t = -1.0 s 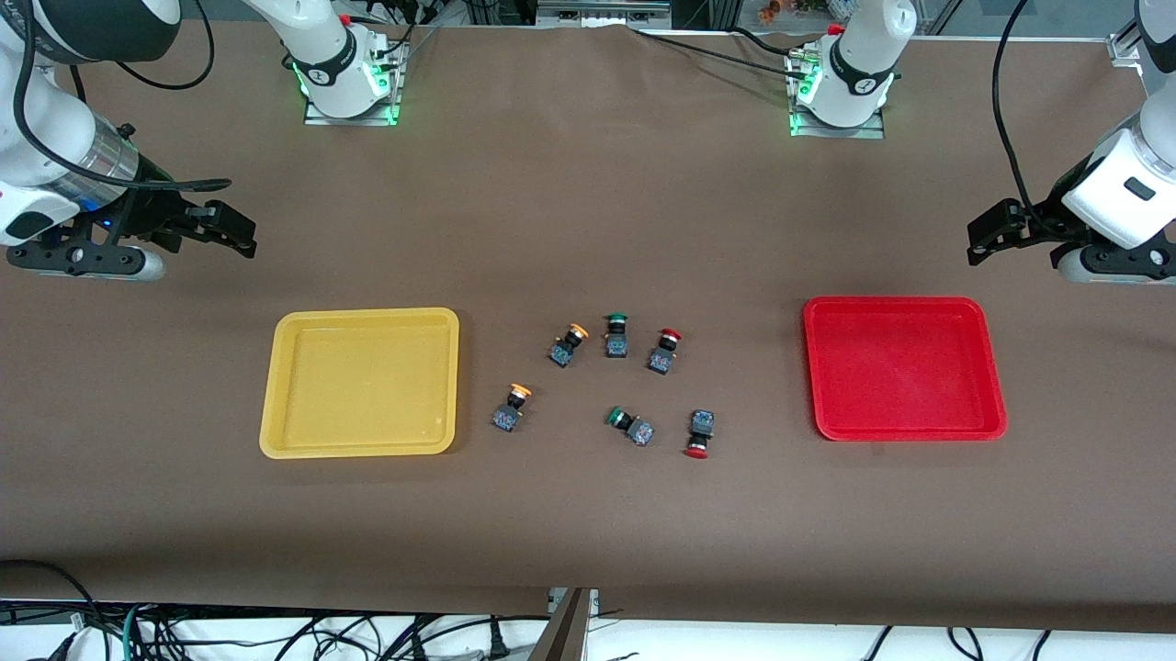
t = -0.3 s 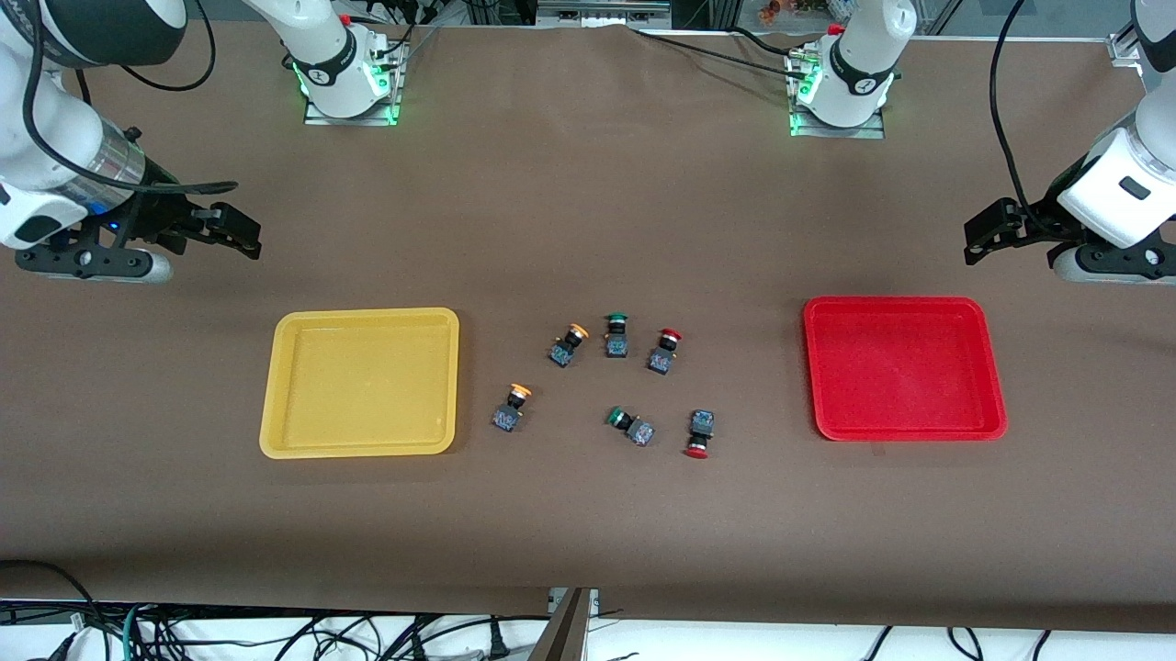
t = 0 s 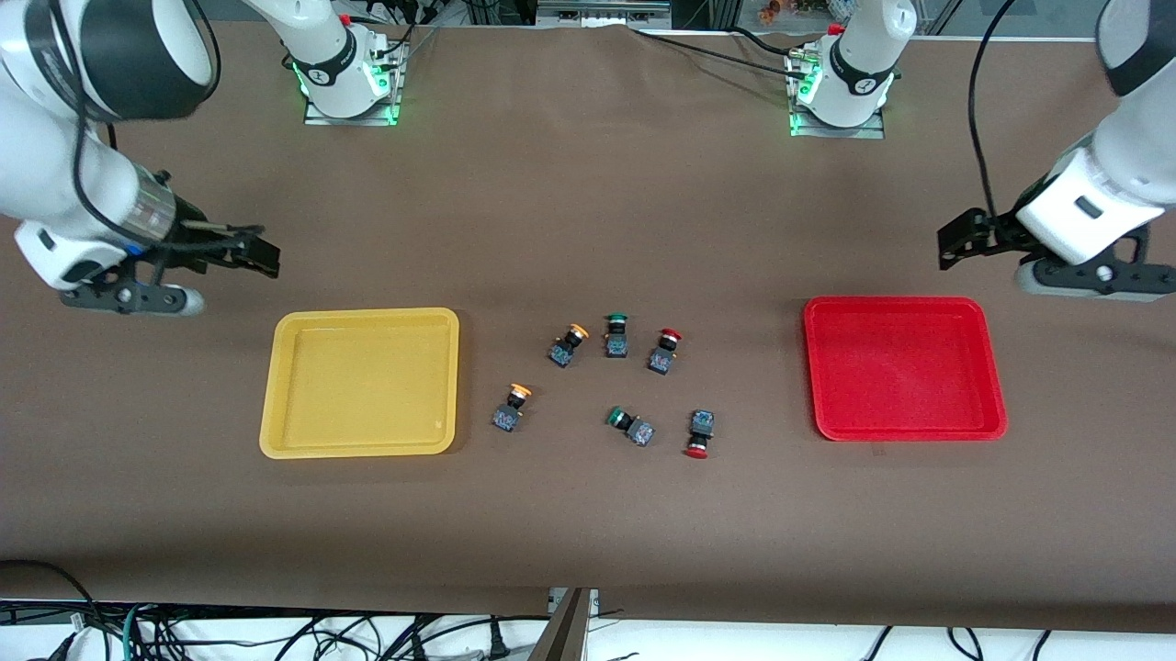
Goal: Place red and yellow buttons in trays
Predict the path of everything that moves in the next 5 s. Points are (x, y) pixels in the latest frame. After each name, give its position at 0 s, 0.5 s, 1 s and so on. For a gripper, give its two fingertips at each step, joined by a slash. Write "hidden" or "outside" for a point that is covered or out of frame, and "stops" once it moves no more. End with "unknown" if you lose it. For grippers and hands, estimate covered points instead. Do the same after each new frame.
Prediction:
yellow push button: (511, 408) (511, 408) (511, 408) (511, 408) (511, 408) (485, 412) (433, 413) (388, 390) (373, 382) stops
red push button: (663, 351) (663, 351) (663, 351) (663, 351) hidden hidden hidden (869, 354) (865, 355) (859, 356) hidden
robot's left gripper: (938, 264)/(1012, 270) (793, 322)/(852, 337) (689, 348)/(739, 367) (645, 347)/(689, 367) (638, 347)/(679, 366) (648, 352)/(666, 362) (727, 348)/(748, 357) (854, 355)/(873, 368) (849, 350)/(875, 371) (807, 379)/(852, 410) (724, 433)/(775, 447)
robot's right gripper: (213, 270)/(277, 273) (353, 328)/(411, 331) (450, 401)/(496, 412) (484, 410)/(528, 423) (501, 410)/(533, 419) (500, 410)/(521, 417) (406, 423)/(430, 427) (381, 398)/(403, 400) (348, 384)/(390, 387) (427, 354)/(469, 373) (524, 332)/(559, 359)

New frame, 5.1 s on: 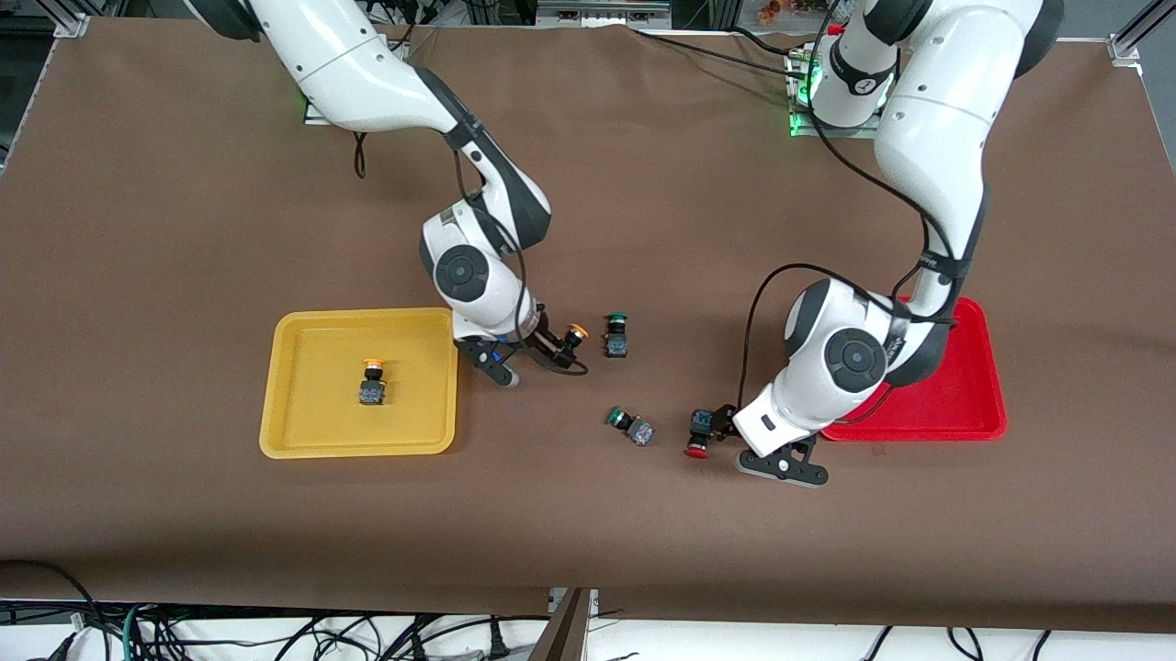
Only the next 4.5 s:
yellow push button: (568, 345) (566, 345) (539, 351) (419, 365) (430, 356) stops
red push button: (700, 433) (700, 433) hidden hidden hidden (926, 376) stops
robot's left gripper: (719, 435)/(770, 447) (677, 425)/(726, 432) (672, 426)/(706, 432) (710, 432)/(732, 435) (852, 389)/(875, 393) (915, 371)/(937, 377) (907, 375)/(948, 386) (952, 383)/(1019, 399) (1007, 319)/(1084, 331) (1021, 241)/(1100, 244)
robot's right gripper: (532, 331)/(566, 359) (557, 330)/(585, 354) (526, 346)/(544, 358) (408, 362)/(431, 369) (413, 351)/(443, 360) (378, 361)/(427, 375) (325, 333)/(383, 340) (207, 260)/(273, 258) (148, 231)/(214, 227) (160, 229)/(226, 224)

